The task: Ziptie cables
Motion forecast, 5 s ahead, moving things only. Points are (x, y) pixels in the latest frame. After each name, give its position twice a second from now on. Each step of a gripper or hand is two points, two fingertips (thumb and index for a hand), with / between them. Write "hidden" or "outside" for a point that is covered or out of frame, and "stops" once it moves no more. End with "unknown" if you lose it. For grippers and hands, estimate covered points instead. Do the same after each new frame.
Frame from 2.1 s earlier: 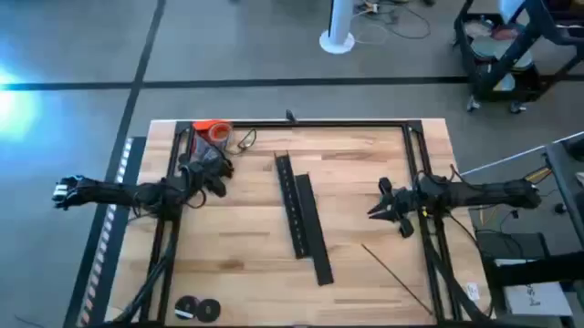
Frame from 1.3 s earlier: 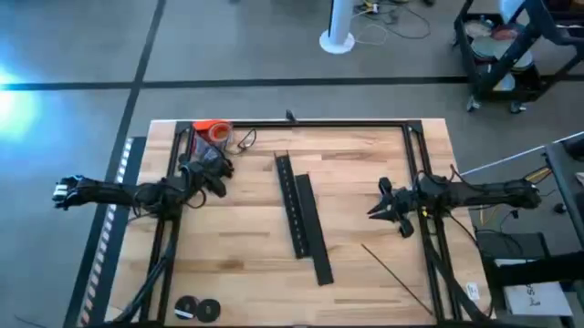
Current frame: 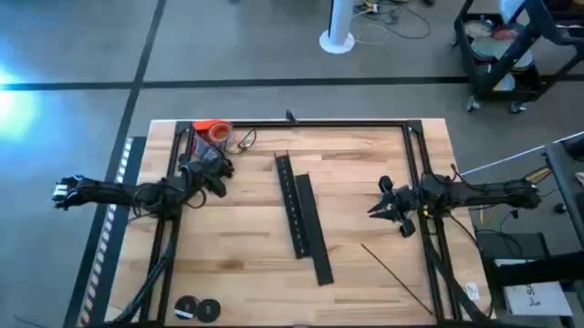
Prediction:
left gripper: (230, 168)/(232, 170) (230, 168)/(232, 170) (230, 168)/(232, 170) (230, 167)/(232, 170) (236, 180)/(237, 183) (245, 195)/(245, 199) (254, 204)/(255, 208) (271, 206)/(272, 210) (286, 212)/(286, 216) (292, 216)/(291, 220) (295, 219)/(294, 223)
right gripper: (367, 212)/(369, 217) (363, 195)/(363, 200) (351, 202)/(351, 207) (327, 211)/(328, 215) (308, 213)/(309, 217) (295, 214)/(296, 218) (298, 216)/(299, 221) stops
human hand: outside outside outside outside outside (11, 163)/(8, 168) outside (22, 56)/(18, 60) (44, 31)/(39, 33) outside outside

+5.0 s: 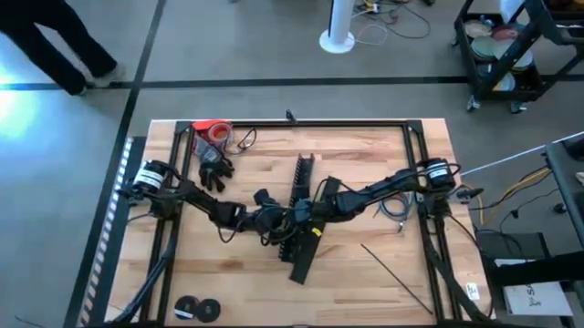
black slotted cable duct: (296, 209) (293, 208) (290, 207) (288, 206) (288, 205) (287, 198) (287, 189) stops
flat black duct cover: (315, 231) (315, 231) (315, 231) (315, 231) (313, 229) (305, 218) (308, 205) stops
left gripper: (295, 219)/(294, 223) (286, 233)/(285, 238) (278, 248)/(277, 253) (273, 261)/(272, 265) (282, 265)/(281, 270) (283, 265)/(283, 270) (285, 259)/(285, 265) (289, 257)/(289, 261) (297, 260)/(297, 264) stops
right gripper: (299, 217)/(300, 221) (302, 224)/(303, 228) (305, 230)/(306, 235) (309, 240)/(310, 244) (312, 253)/(314, 257) (295, 235)/(297, 240) (302, 216)/(303, 221) (352, 219)/(354, 228) (373, 217)/(379, 231) (376, 212)/(383, 227) (379, 212)/(385, 222)

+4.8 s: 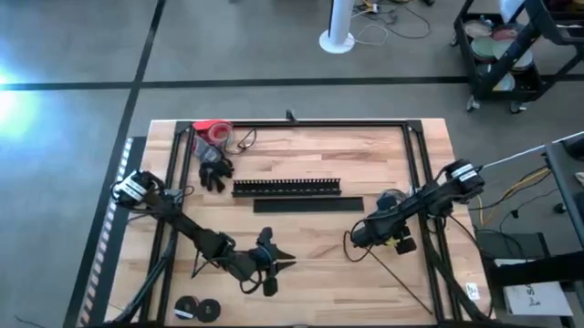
multicoloured cable bundle: (394, 208) (394, 208) hidden (380, 219) (330, 247) (326, 247) (324, 239) (321, 232) (319, 229) (319, 232) (322, 241)
black zip tie: (397, 279) (397, 279) (397, 279) (397, 279) (352, 291) (346, 287) stops
left gripper: (296, 258)/(296, 262) (296, 258)/(296, 262) (296, 258)/(296, 262) (300, 248)/(301, 253) (312, 229)/(314, 245) (324, 224)/(325, 244) (330, 219)/(332, 241) (333, 217)/(338, 238) (326, 220)/(332, 237) (310, 225)/(312, 233) (305, 236)/(304, 239)
right gripper: (378, 210)/(386, 224) (381, 215)/(383, 220) (375, 220)/(377, 224) (349, 229)/(349, 232) (332, 232)/(334, 234) (331, 227)/(332, 230) (340, 221)/(341, 224) (349, 214)/(349, 217) (355, 213)/(356, 217) (357, 219)/(359, 223) (362, 235)/(364, 238)

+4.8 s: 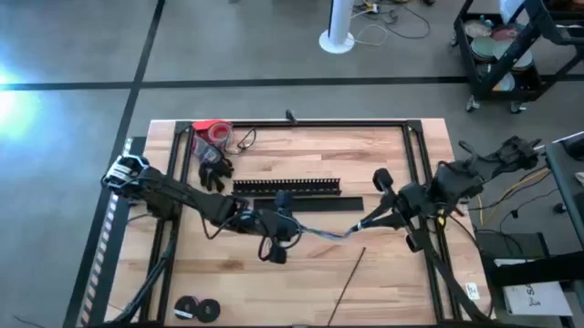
multicoloured cable bundle: (319, 233) (326, 254) (332, 274) (334, 283) stops
left gripper: (300, 228)/(299, 231) (311, 248)/(310, 251) (322, 268)/(321, 271) (328, 280)/(326, 283) (333, 276)/(327, 286) (330, 269)/(324, 281) (323, 266)/(317, 278) (315, 264)/(310, 276) (309, 262)/(305, 273) (305, 259)/(302, 270) (301, 256)/(299, 267)
right gripper: (359, 223)/(360, 227) (367, 252)/(369, 255) (375, 281)/(377, 284) (376, 291)/(379, 294) (377, 285)/(384, 293) (372, 270)/(381, 280) (361, 261)/(369, 271) (350, 254)/(356, 263) (342, 250)/(347, 258) (338, 251)/(342, 257) (335, 251)/(337, 255)

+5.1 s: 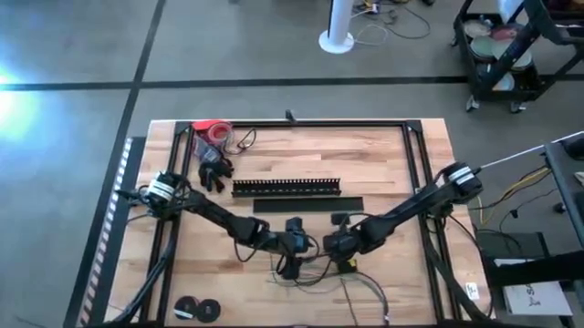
black zip tie: (345, 288) (329, 287) (314, 287) (316, 287) (319, 287) (322, 285) (325, 285) stops
left gripper: (300, 255)/(298, 266) (296, 249)/(295, 261) (292, 243)/(291, 255) (279, 233)/(278, 244) (273, 227)/(272, 237) (274, 225)/(274, 234) (282, 226)/(283, 235) (297, 236)/(295, 246) (309, 242)/(305, 253) (315, 244)/(312, 252) (321, 246)/(319, 251)
right gripper: (334, 251)/(336, 255) (321, 251)/(323, 254) (308, 250)/(309, 253) (305, 253)/(307, 257) (300, 252)/(302, 255) (297, 248)/(298, 251) (303, 243)/(302, 246) (311, 244)/(310, 246) (314, 245)/(314, 248) stops

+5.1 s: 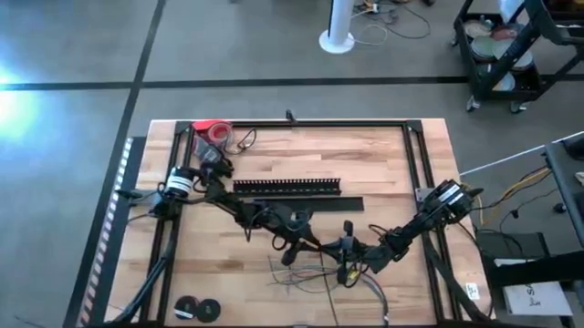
right gripper: (318, 247)/(318, 250) (318, 245)/(318, 249) (318, 243)/(318, 248) (329, 239)/(327, 248) (326, 242)/(324, 249) (321, 245)/(320, 250) (321, 246)/(320, 250) (322, 247)/(321, 250) (320, 246)/(320, 249) stops

